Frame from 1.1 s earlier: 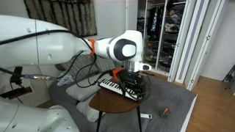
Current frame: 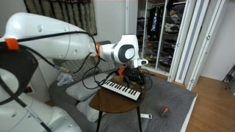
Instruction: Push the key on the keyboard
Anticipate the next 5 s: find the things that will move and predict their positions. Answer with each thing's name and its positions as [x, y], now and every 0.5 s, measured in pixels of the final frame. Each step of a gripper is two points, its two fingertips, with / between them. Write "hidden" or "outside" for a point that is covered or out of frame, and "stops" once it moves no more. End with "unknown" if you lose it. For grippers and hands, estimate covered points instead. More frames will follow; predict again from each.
gripper: [142, 91]/[130, 88] [139, 91]/[133, 90] [136, 91]/[136, 91] [136, 92]/[136, 92] [136, 93]/[135, 93] [136, 93]/[135, 93] [136, 93]/[135, 93] [136, 93]/[136, 93] [138, 89]/[138, 89] [140, 84]/[133, 83] [138, 80]/[126, 78]

